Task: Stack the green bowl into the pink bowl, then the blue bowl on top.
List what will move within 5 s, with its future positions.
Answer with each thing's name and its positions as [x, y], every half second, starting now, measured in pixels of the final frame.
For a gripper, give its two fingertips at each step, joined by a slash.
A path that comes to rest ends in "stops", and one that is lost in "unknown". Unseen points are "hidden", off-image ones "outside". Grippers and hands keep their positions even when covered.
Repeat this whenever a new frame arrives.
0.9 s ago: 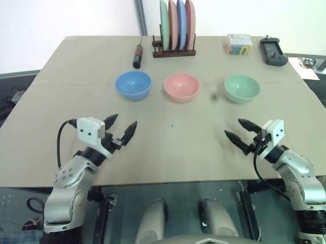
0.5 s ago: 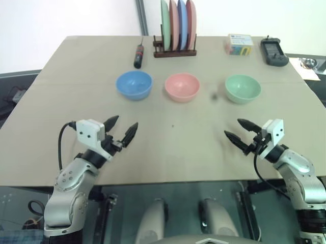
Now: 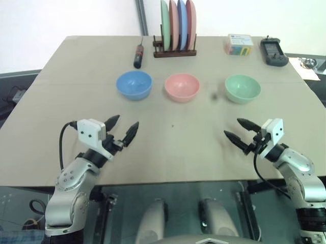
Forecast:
pink bowl: [181, 87] [181, 87] [182, 87] [183, 87] [180, 84] [181, 113] [184, 113] stops
green bowl: [242, 88] [242, 88] [242, 88] [242, 88] [242, 88] [242, 88] [242, 88] [242, 88] [243, 85] [197, 86] [184, 112]
left gripper: [120, 115]/[139, 121] [127, 116]/[146, 126] [119, 124]/[139, 132] [111, 131]/[133, 138] [112, 129]/[134, 137] [119, 123]/[140, 133] [127, 120]/[146, 131] [134, 116]/[152, 128] [134, 117]/[152, 129] [135, 117]/[153, 129] [134, 111]/[151, 123]
right gripper: [237, 118]/[224, 131] [206, 94]/[196, 112] [191, 95]/[184, 111] [179, 97]/[175, 107] [175, 97]/[172, 103] [178, 123]/[179, 132] [216, 93]/[209, 110] [233, 92]/[224, 103] [231, 93]/[226, 97] [194, 99]/[189, 106] [179, 99]/[177, 118]

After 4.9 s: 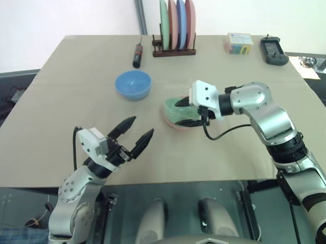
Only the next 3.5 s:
blue bowl: [133, 85] [133, 85] [135, 84] [135, 84] [168, 67] [198, 75] [194, 90] [191, 105]
left gripper: [137, 116]/[154, 129] [123, 90]/[142, 101] [133, 91]/[148, 102] [143, 93]/[151, 99] [175, 85]/[177, 89] [184, 95]/[187, 101] [141, 102]/[148, 108] [98, 108]/[110, 115]
right gripper: [174, 105]/[174, 124] [200, 74]/[190, 97] [233, 80]/[223, 103] [248, 82]/[237, 105] [246, 82]/[235, 105] [246, 88]/[236, 111] [256, 101]/[247, 122] [266, 113]/[257, 133]

